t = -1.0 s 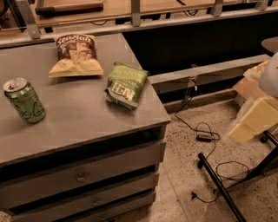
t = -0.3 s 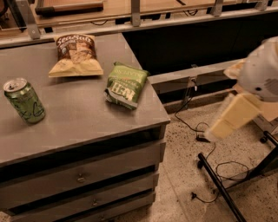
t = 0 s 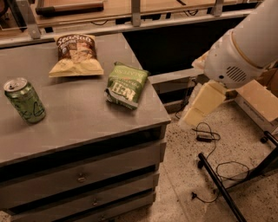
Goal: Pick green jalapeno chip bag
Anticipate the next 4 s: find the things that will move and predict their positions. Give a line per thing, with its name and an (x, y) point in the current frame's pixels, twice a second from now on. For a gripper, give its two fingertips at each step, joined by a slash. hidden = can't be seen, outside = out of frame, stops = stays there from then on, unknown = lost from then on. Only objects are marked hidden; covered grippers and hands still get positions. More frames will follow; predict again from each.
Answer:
green jalapeno chip bag: (126, 85) (126, 85) (126, 85) (126, 85) (126, 85) (126, 85) (126, 85) (126, 71) (127, 57)
robot gripper with yellow fingers: (184, 125)/(194, 64) (143, 116)/(151, 60) (109, 116)/(122, 63) (109, 121)/(120, 70) (111, 122)/(122, 73) (118, 115)/(127, 77) (126, 104)/(129, 88) (130, 84)/(132, 72) (133, 64)/(134, 55)

